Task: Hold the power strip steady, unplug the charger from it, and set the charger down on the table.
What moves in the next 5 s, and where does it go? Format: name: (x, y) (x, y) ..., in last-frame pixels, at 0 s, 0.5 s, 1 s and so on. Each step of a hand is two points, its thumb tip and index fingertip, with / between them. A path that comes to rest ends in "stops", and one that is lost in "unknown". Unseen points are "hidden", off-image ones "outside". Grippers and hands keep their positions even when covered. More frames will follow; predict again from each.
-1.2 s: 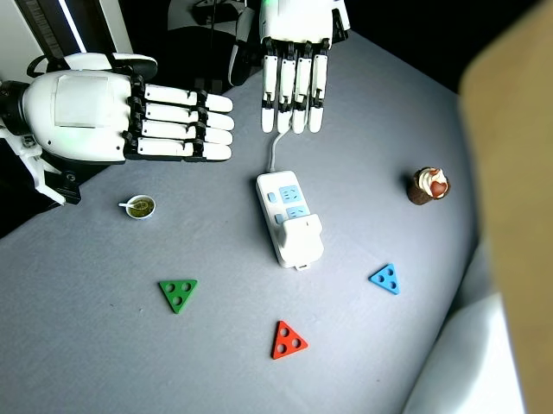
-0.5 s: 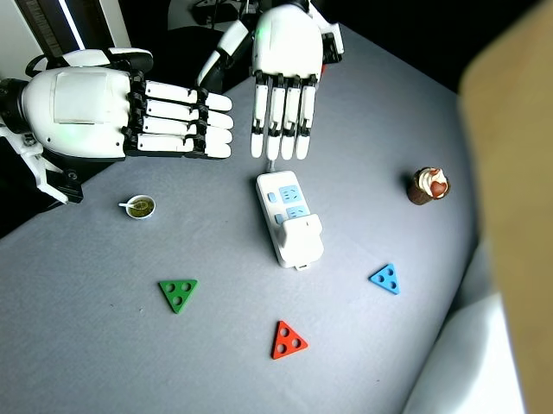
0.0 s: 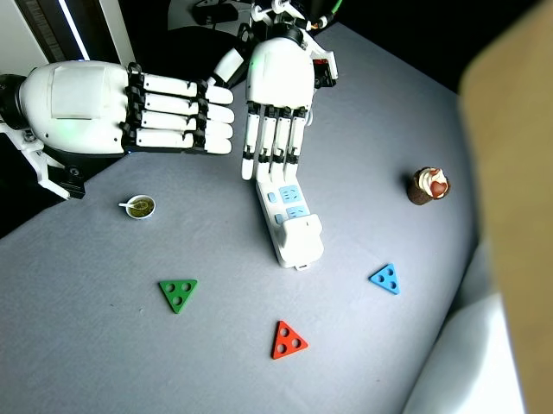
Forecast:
left robot hand: (145, 78)/(231, 97) (146, 78)/(231, 98) (148, 85)/(233, 108) (174, 117)/(248, 146) (227, 175)/(276, 222) (257, 203)/(289, 248) (279, 205)/(318, 256) (300, 207)/(347, 264) (301, 209)/(347, 259) (294, 217)/(329, 250) (290, 220)/(320, 242)
right robot hand: (208, 92)/(247, 177) (215, 108)/(251, 189) (218, 124)/(256, 202) (216, 135)/(255, 208) (213, 143)/(257, 207) (213, 143)/(258, 207) (213, 144)/(261, 206) (213, 144)/(263, 205) (214, 144)/(264, 205) (218, 142)/(267, 203) (218, 142)/(268, 202)

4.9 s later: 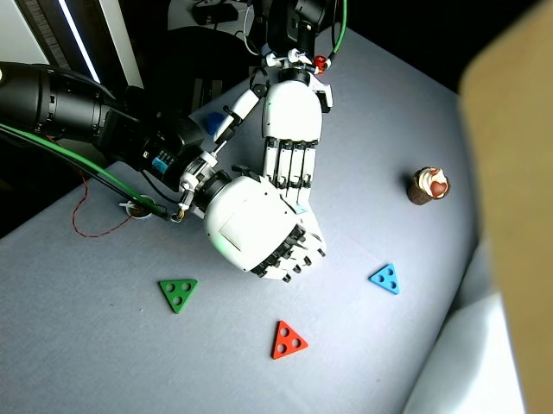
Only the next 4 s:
white charger: (302, 234) (302, 224) hidden (262, 224) (254, 227) (257, 225) stops
left robot hand: (289, 222)/(319, 244) (291, 211)/(325, 233) (271, 209)/(308, 223) (247, 223)/(285, 221) (235, 221)/(280, 215) (232, 201)/(284, 193) (209, 141)/(279, 191) (192, 127)/(257, 179) (193, 105)/(264, 151)
right robot hand: (218, 142)/(267, 202) (220, 142)/(271, 201) (221, 141)/(272, 201) (222, 141)/(273, 200) (223, 141)/(274, 199) (224, 141)/(275, 199) (224, 141)/(275, 199) (236, 135)/(289, 195) (239, 116)/(303, 179)

